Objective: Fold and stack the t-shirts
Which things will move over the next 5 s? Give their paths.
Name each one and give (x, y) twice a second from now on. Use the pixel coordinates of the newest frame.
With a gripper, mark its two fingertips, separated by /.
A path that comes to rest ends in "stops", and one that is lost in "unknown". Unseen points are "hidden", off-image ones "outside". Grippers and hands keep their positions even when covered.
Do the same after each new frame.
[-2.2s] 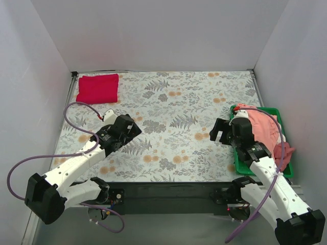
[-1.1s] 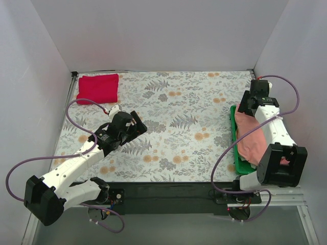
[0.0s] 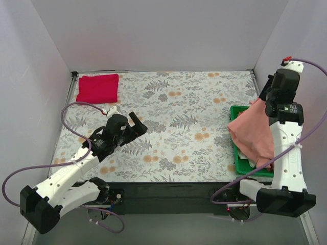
salmon pink t-shirt: (254, 133) (264, 112) (248, 96) (215, 101) (185, 107) (161, 111) (166, 120) (168, 121) (168, 121) (165, 123) (163, 125)
robot's left gripper: (137, 138)/(143, 122) (138, 137)/(143, 121) (137, 136)/(142, 120) (135, 135)/(140, 119) (134, 138)/(139, 121) (131, 140)/(136, 123) (134, 143)/(140, 126) (135, 138)/(139, 124) (143, 129)/(143, 129) (140, 134)/(140, 134) (138, 138)/(138, 138)
robot's right gripper: (269, 91)/(269, 91) (299, 58)/(299, 58) (281, 33)/(281, 33) (239, 40)/(239, 40) (170, 55)/(170, 55) (177, 75)/(177, 75) (202, 92)/(206, 92) (197, 107)/(211, 106) (198, 123)/(213, 121) (170, 101)/(183, 92) (149, 103)/(157, 92)

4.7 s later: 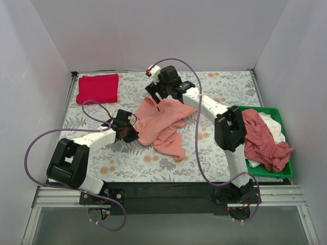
salmon pink t-shirt: (163, 125) (163, 125) (162, 126) (162, 126) (169, 120) (172, 108) (169, 114) (162, 132) (162, 134) (160, 131) (160, 130)
robot's left gripper: (138, 136)/(138, 136) (138, 139)/(138, 139) (138, 140)/(138, 140) (139, 140)/(139, 140) (136, 136)/(136, 136) (125, 100)/(125, 100) (102, 85)/(102, 85) (106, 88)/(106, 88) (119, 106)/(119, 106) (123, 101)/(124, 96) (117, 118)/(118, 101)
robot's right gripper: (153, 97)/(164, 86) (148, 106)/(156, 94) (138, 108)/(145, 96) (147, 101)/(148, 99) (165, 90)/(165, 90) (214, 68)/(214, 68) (252, 70)/(252, 70) (230, 92)/(230, 92) (222, 109)/(222, 109) (216, 97)/(223, 97) (214, 98)/(232, 99)

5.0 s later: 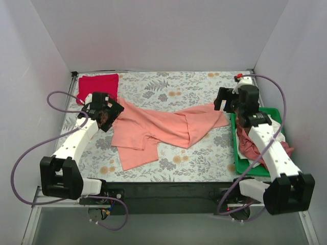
robot's left gripper: (117, 124)/(118, 107) (117, 151)/(117, 140) (114, 148)/(113, 141) (114, 142)/(114, 142) (113, 138)/(113, 138) (114, 133)/(114, 133) (113, 134)/(113, 134) (112, 134)/(112, 134) stops
robot's right gripper: (215, 101)/(233, 103) (211, 123)/(228, 123) (210, 127)/(226, 126) (211, 127)/(227, 127) (204, 129)/(219, 127) (182, 123)/(198, 119) (187, 124)/(202, 119) (193, 120)/(205, 116) (194, 119)/(204, 117) (200, 119)/(210, 118) (201, 124)/(210, 123)

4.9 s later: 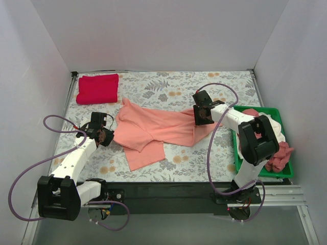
salmon pink t-shirt: (163, 130) (163, 130) (163, 130) (163, 130) (163, 130) (160, 128) (153, 121) (142, 117) (150, 128) (157, 138) (161, 143)
robot's left gripper: (111, 137)/(111, 137) (111, 136)/(111, 136) (111, 136)/(111, 136) (111, 136)/(111, 136) (110, 133)/(110, 133) (106, 117)/(106, 117) (73, 78)/(73, 78) outside (21, 34)/(21, 34) (112, 75)/(113, 74) (118, 87)/(123, 77)
robot's right gripper: (199, 123)/(207, 122) (195, 115)/(201, 114) (193, 113)/(199, 112) (196, 113)/(197, 112) (206, 106)/(206, 106) (218, 108)/(218, 108) (252, 80)/(252, 80) (288, 75)/(288, 75) (262, 77)/(262, 77) (216, 92)/(217, 92) (201, 88)/(216, 89)

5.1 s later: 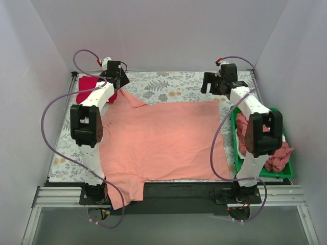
salmon pink t-shirt: (161, 143) (161, 143) (161, 143) (161, 143) (162, 142) (162, 141) (162, 141) (163, 138) (168, 124) (170, 115) (170, 113)
robot's left gripper: (119, 88)/(123, 78) (125, 107)/(129, 96) (133, 110)/(137, 101) (138, 104)/(138, 104) (143, 94)/(143, 94) (144, 91)/(152, 79) (128, 97)/(136, 83) (130, 115)/(138, 103) (136, 103)/(144, 91) (145, 93)/(153, 81) (142, 87)/(149, 75)
robot's right gripper: (202, 89)/(217, 91) (196, 109)/(210, 109) (196, 119)/(210, 119) (196, 118)/(210, 118) (196, 118)/(211, 118) (196, 117)/(211, 117) (198, 113)/(214, 113) (196, 112)/(211, 112) (201, 103)/(216, 104) (209, 91)/(223, 92) (208, 90)/(222, 90)

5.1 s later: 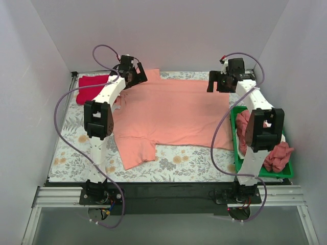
robot's left gripper: (137, 89)/(145, 76) (132, 149)/(139, 133) (127, 170)/(131, 155) (127, 168)/(127, 165) (126, 161)/(126, 161) (120, 156)/(120, 156) (108, 150)/(108, 150) (110, 147)/(110, 147) (111, 146)/(111, 146) (112, 145)/(112, 145) (114, 137)/(114, 137)
robot's right gripper: (208, 90)/(223, 91) (209, 129)/(225, 131) (209, 133)/(224, 134) (209, 133)/(224, 135) (210, 134)/(225, 135) (208, 139)/(224, 140) (202, 151)/(217, 153) (206, 154)/(222, 160) (212, 151)/(222, 155) (218, 152)/(218, 152) (219, 149)/(219, 149)

